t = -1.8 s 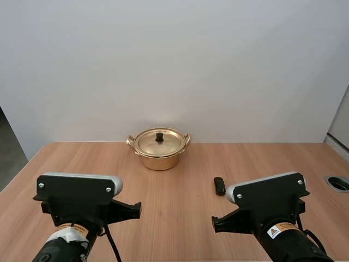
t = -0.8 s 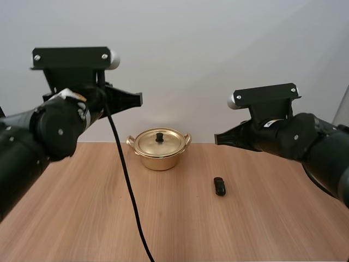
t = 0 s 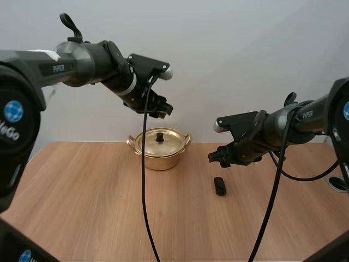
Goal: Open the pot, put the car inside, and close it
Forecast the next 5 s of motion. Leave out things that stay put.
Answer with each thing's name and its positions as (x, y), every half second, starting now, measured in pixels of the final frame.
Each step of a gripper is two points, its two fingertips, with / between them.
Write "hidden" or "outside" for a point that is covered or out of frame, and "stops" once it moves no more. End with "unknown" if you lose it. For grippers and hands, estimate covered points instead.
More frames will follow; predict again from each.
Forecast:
gold pot lid with black knob: (159, 142) (159, 142) (159, 142) (159, 142) (159, 133) (157, 109) (154, 77) (151, 42) (147, 7) (150, 28) (154, 74)
black toy car: (219, 186) (219, 186) (219, 186) (219, 186) (219, 186) (220, 186) (205, 175) (185, 161) (165, 147) (160, 152) (159, 152)
robot's left gripper: (147, 105)/(165, 112) (155, 129)/(170, 134) (157, 129)/(170, 134) (158, 133)/(171, 138) (161, 135)/(167, 137) (160, 109)/(167, 111) (140, 46)/(149, 48) outside outside outside (157, 68)/(165, 70)
robot's right gripper: (221, 160)/(242, 157) (208, 167)/(227, 162) (207, 165)/(226, 160) (210, 177)/(229, 173) (209, 184)/(229, 180) (213, 189)/(224, 187) (208, 145)/(218, 143) (163, 128)/(172, 124) (159, 149)/(169, 145) (188, 128)/(188, 128) (225, 118)/(225, 118)

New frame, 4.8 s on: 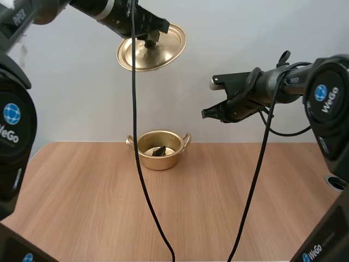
gold pot lid with black knob: (152, 47) (157, 114) (158, 134) (159, 137) (159, 140) stops
robot's left gripper: (149, 36)/(158, 37) (158, 104)/(166, 106) (159, 126)/(166, 128) (159, 132)/(165, 134) (160, 121)/(164, 123) (153, 80)/(153, 80) (129, 78)/(129, 78) (95, 91)/(95, 91) (74, 119)/(74, 119) (88, 129)/(88, 129) (118, 186)/(118, 186)
robot's right gripper: (221, 119)/(221, 119) (227, 108)/(227, 108) (228, 106)/(228, 106) (228, 106)/(228, 106) (227, 107)/(227, 107) (228, 98)/(228, 98) (242, 115)/(242, 115) (252, 147)/(252, 147) (249, 172)/(249, 172) (239, 194)/(239, 194) (239, 194)/(239, 194)

